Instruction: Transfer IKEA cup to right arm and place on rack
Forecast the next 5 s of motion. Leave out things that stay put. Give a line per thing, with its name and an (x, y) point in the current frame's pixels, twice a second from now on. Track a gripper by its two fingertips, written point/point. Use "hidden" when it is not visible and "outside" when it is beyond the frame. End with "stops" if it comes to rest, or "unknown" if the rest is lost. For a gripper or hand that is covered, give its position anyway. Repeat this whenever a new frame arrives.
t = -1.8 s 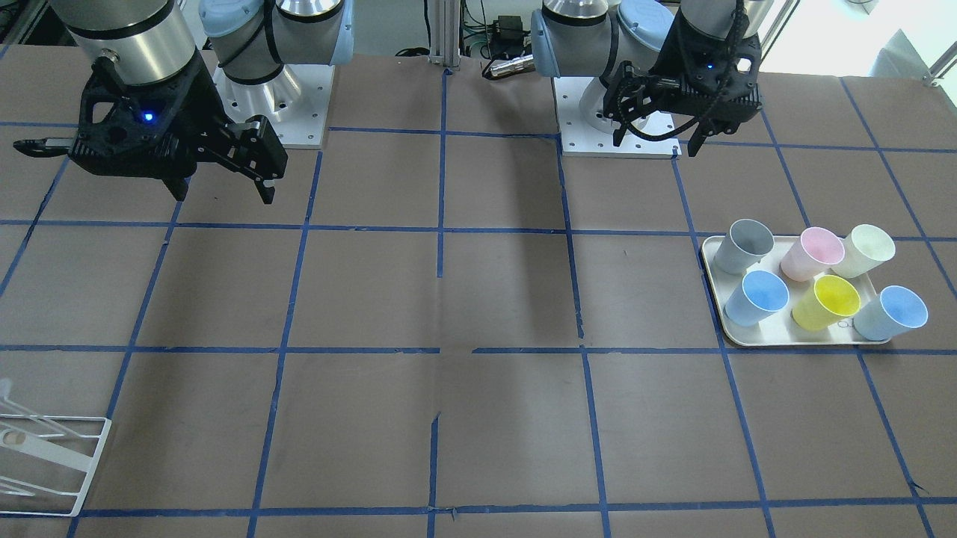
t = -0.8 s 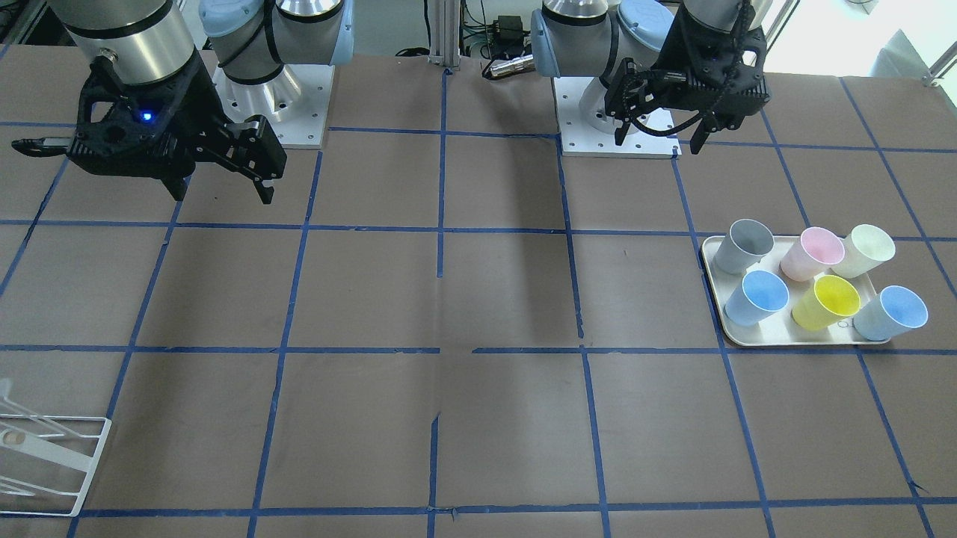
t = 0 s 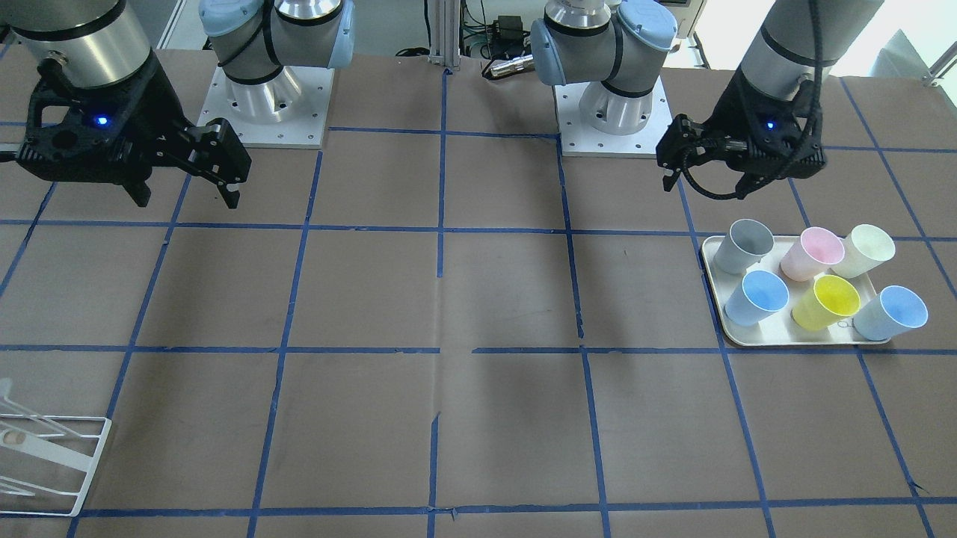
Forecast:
light blue cup: (757, 297) (757, 297) (757, 297) (757, 297) (757, 297) (757, 297) (756, 298) (756, 298) (751, 290) (678, 245) (599, 198)
robot's left gripper: (734, 195)/(667, 187) (815, 240)/(751, 224) (837, 281)/(779, 260) (823, 304)/(781, 286) (813, 313)/(778, 298) (804, 317)/(770, 301) (793, 318)/(769, 306) (779, 313)/(778, 313) (780, 301)/(779, 301) (726, 256)/(725, 256) (630, 202)/(629, 202)
robot's right gripper: (229, 202)/(147, 199) (150, 199)/(64, 199) (70, 178)/outside (10, 173)/outside (46, 156)/(19, 158) (87, 119)/(91, 126) (133, 83)/(155, 93) (255, 71)/(269, 85) (333, 70)/(348, 97) (354, 63)/(367, 110) (360, 58)/(367, 109)

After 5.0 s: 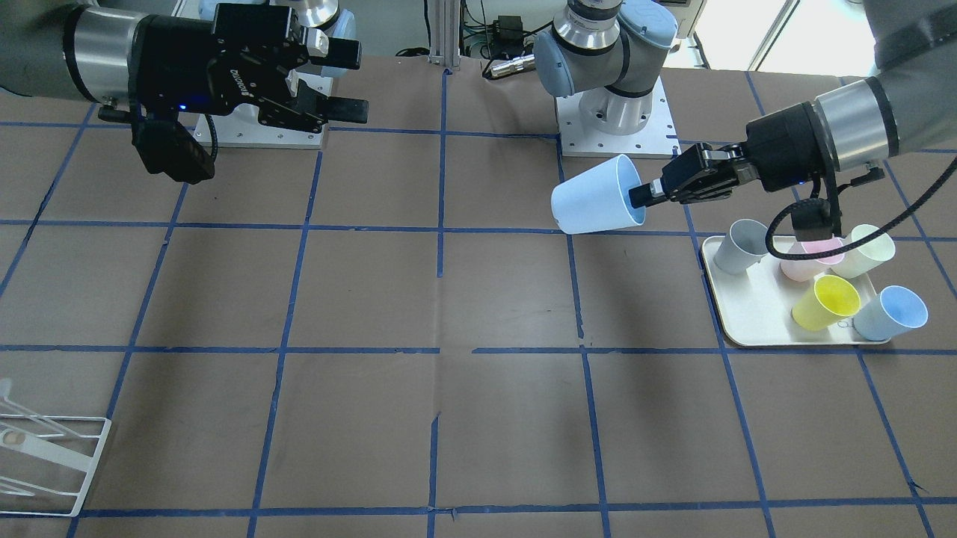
light blue cup: (598, 197) (550, 163) (501, 128) (473, 108) (464, 104) (462, 101) (463, 98) (462, 96) (423, 104) (334, 155) (241, 210)
robot's left gripper: (629, 201)/(628, 201) (582, 154)/(582, 154) (513, 119)/(513, 118) (497, 118)/(497, 117) (486, 111)/(486, 111) (486, 109)/(486, 108) (485, 106)/(486, 105) (492, 103)/(493, 100) (524, 110)/(533, 94) (624, 158)/(596, 147) (713, 159)/(657, 157)
robot's right gripper: (360, 59)/(367, 109) (390, 65)/(392, 112) (425, 81)/(426, 124) (434, 85)/(436, 127) (435, 90)/(437, 130) (441, 91)/(443, 126) (445, 86)/(446, 119) (443, 87)/(445, 118) (407, 95)/(410, 126) (339, 110)/(331, 140) (246, 193)/(218, 212)

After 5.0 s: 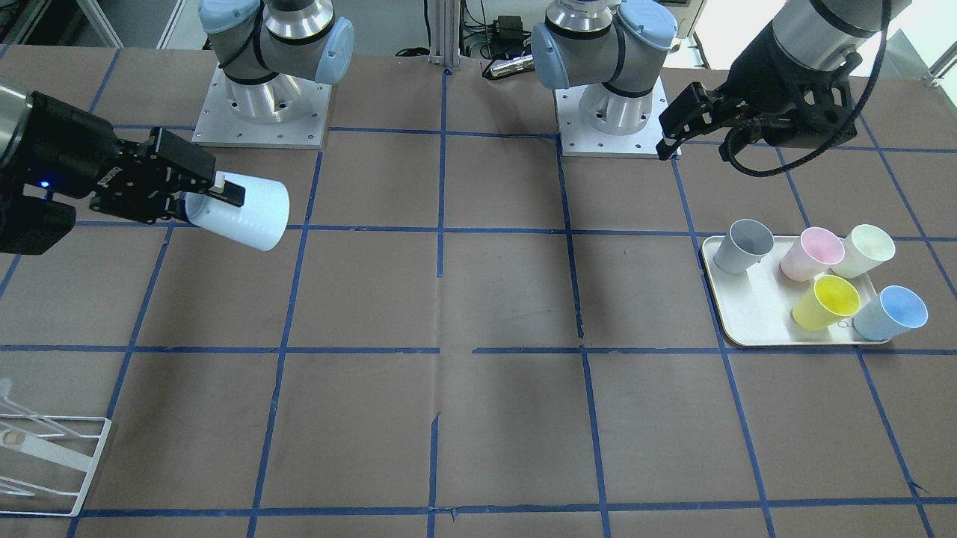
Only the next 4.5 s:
light blue cup: (239, 211) (144, 269) (48, 328) (2, 365) (6, 381) (13, 389) (24, 390) stops
robot's left gripper: (714, 158)/(657, 156) (703, 155)/(640, 152) (674, 156)/(612, 151) (674, 164)/(612, 159) stops
robot's right gripper: (244, 195)/(215, 214) (121, 279)/(70, 287) (20, 324)/outside outside outside (8, 384)/outside (4, 369)/outside (72, 282)/outside (201, 212)/(116, 217) (259, 185)/(178, 186)

